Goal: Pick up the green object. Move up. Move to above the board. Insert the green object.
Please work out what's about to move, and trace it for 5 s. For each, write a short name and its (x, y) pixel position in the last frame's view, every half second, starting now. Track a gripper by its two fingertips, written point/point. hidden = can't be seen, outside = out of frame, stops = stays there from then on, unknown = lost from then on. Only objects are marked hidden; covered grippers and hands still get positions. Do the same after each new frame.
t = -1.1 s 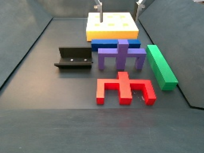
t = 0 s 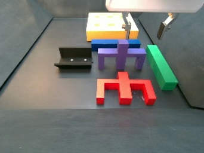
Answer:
green rectangular bar: (161, 67) (161, 67) (161, 67) (161, 67) (161, 67) (161, 67) (159, 66) (159, 66) (160, 66) (160, 65) (164, 55)
gripper: (126, 37)/(157, 37) (135, 45)/(163, 45) (142, 54)/(169, 55) (148, 62)/(173, 62) (146, 64)/(170, 64) (146, 67)/(169, 67) (152, 67)/(162, 67) (152, 67)/(162, 67) (153, 67)/(164, 67) (152, 65)/(163, 65) (156, 55)/(167, 55)

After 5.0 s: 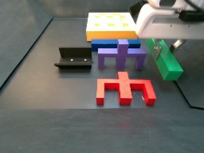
green rectangular bar: (164, 55) (184, 11) hidden hidden hidden hidden hidden (116, 0) (117, 5) (117, 12) (118, 17)
gripper: (156, 55)/(167, 55) (174, 10)/(189, 11) outside outside outside outside outside outside (112, 4)/(120, 4) (113, 13)/(120, 13) (113, 17)/(121, 17)

